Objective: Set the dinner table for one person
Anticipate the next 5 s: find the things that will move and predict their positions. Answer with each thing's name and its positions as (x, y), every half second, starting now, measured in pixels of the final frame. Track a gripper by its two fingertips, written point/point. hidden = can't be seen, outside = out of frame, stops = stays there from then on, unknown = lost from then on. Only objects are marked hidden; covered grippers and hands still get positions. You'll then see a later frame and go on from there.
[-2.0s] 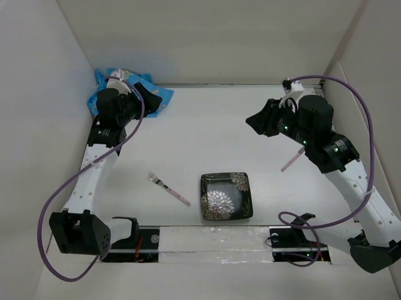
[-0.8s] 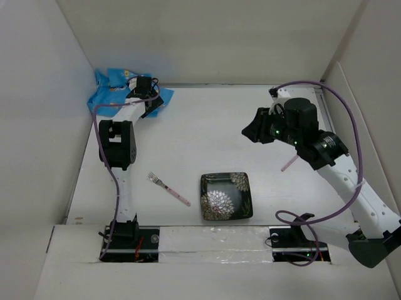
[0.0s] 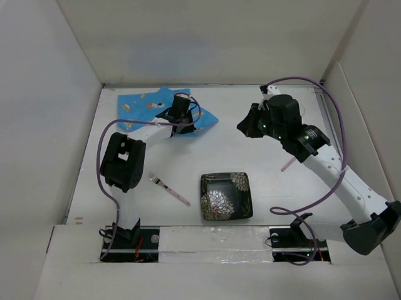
blue patterned cloth placemat: (163, 112) (174, 121) (174, 121) (174, 121) (176, 113) (202, 97) (233, 106) (242, 109) (244, 108) (206, 107) (185, 113)
robot's left gripper: (191, 129)/(193, 129) (185, 122)/(200, 121) (135, 146)/(147, 136) (130, 147)/(141, 135) (134, 140)/(144, 128) (136, 132)/(146, 120) (165, 146)/(180, 142) (202, 152)/(219, 157) (226, 151)/(239, 157) (187, 114)/(188, 114) (147, 61)/(150, 61)
robot's right gripper: (238, 125)/(238, 125) (233, 138)/(243, 140) (220, 129)/(230, 131) (220, 133)/(220, 133) (210, 86)/(210, 86) (207, 26)/(207, 26) (246, 33)/(246, 33) (246, 41)/(246, 41) (252, 41)/(252, 41) (259, 47)/(259, 47) (253, 92)/(253, 92)

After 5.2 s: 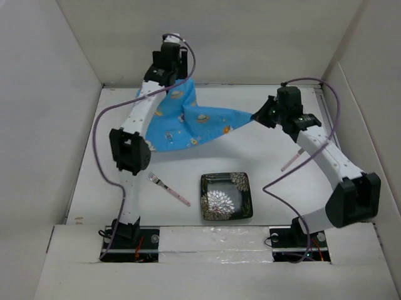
blue patterned cloth placemat: (187, 119) (194, 127) (195, 127) (196, 127) (197, 126) (203, 105) (209, 76) (207, 109) (208, 122) (209, 131) (209, 133)
robot's left gripper: (164, 72)/(181, 72) (148, 126)/(151, 125) (150, 163)/(158, 159) (147, 158)/(154, 154) (148, 153)/(149, 152) (141, 103)/(142, 102) (116, 33)/(118, 32) (143, 134)/(144, 133) (146, 148)/(147, 147) (143, 159)/(145, 158) (143, 163)/(145, 161)
robot's right gripper: (252, 116)/(252, 116) (255, 128)/(255, 128) (257, 129)/(257, 129) (257, 134)/(257, 134) (258, 135)/(258, 135) (263, 106)/(263, 106) (290, 20)/(290, 20) (267, 125)/(267, 125) (265, 147)/(265, 147) (268, 157)/(268, 157) (268, 159)/(269, 160)

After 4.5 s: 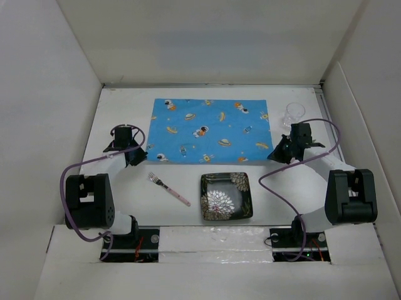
black square floral plate: (226, 196) (226, 196) (226, 196) (226, 196) (226, 192) (215, 149) (207, 124) (208, 130) (210, 134) stops
robot's left gripper: (144, 158)/(145, 157) (143, 163)/(145, 161) (139, 137)/(141, 136) (150, 122)/(154, 121) (165, 125)/(173, 126) (162, 121)/(171, 121) (168, 123)/(177, 123) (168, 123)/(177, 124) (169, 123)/(178, 123) (177, 124)/(179, 124) (177, 125)/(183, 126)
robot's right gripper: (268, 157)/(268, 157) (268, 159)/(269, 159) (265, 158)/(265, 158) (246, 190)/(253, 194) (241, 192)/(241, 192) (238, 146)/(238, 147) (223, 122)/(223, 122) (225, 128)/(225, 128) (225, 131)/(231, 134) (266, 99)/(266, 99) (309, 104)/(313, 109)

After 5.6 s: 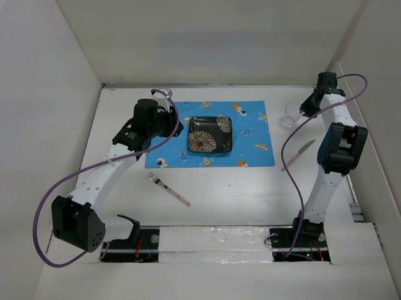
clear drinking glass: (291, 115) (280, 104) (259, 98) (256, 103) (256, 107) stops
pink-handled knife: (298, 156) (298, 156) (298, 156) (298, 156) (298, 156) (298, 156) (298, 155) (298, 154) (299, 151) (300, 148) (296, 140)
robot's left gripper: (176, 126)/(183, 126) (177, 126)/(183, 127) (177, 127)/(184, 127) (177, 127)/(183, 127) (178, 127)/(184, 128) (189, 136)/(195, 137) (188, 139)/(194, 141) stops
robot's right gripper: (303, 114)/(304, 114) (295, 107)/(295, 107) (269, 96)/(269, 96) (267, 105)/(267, 105) (267, 95)/(273, 98) (298, 146)/(302, 151) (292, 162)/(298, 167) (294, 158)/(299, 162) (294, 155)/(300, 159) (297, 153)/(300, 155) (299, 152)/(299, 152)

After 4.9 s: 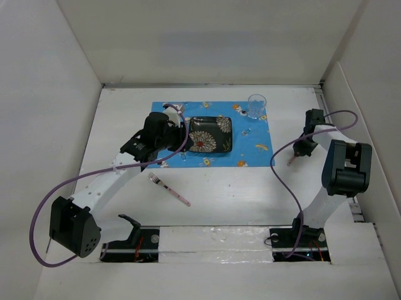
pink-handled knife: (300, 148) (276, 96) (245, 130) (244, 139) stops
pink-handled fork: (169, 189) (169, 189) (169, 189) (169, 189) (169, 189) (169, 189) (171, 189) (177, 190) (176, 169) (178, 134) (173, 131)
robot's left gripper: (187, 141)/(193, 143) (186, 141)/(192, 142) (179, 140)/(181, 140) (170, 151)/(172, 150) (168, 168)/(170, 168) (164, 190)/(175, 184) (163, 194)/(172, 186) (179, 194)/(183, 192) (173, 172)/(176, 171) (172, 140)/(175, 140) (173, 137)/(176, 137)
robot's right gripper: (298, 155)/(298, 155) (273, 109)/(273, 109) (247, 137)/(247, 137) (245, 146)/(245, 146) (242, 143)/(245, 143) (243, 129)/(251, 130) (233, 149)/(241, 149) (231, 152)/(238, 152) (238, 148)/(244, 148) (248, 142)/(255, 143) (254, 147)/(261, 149)

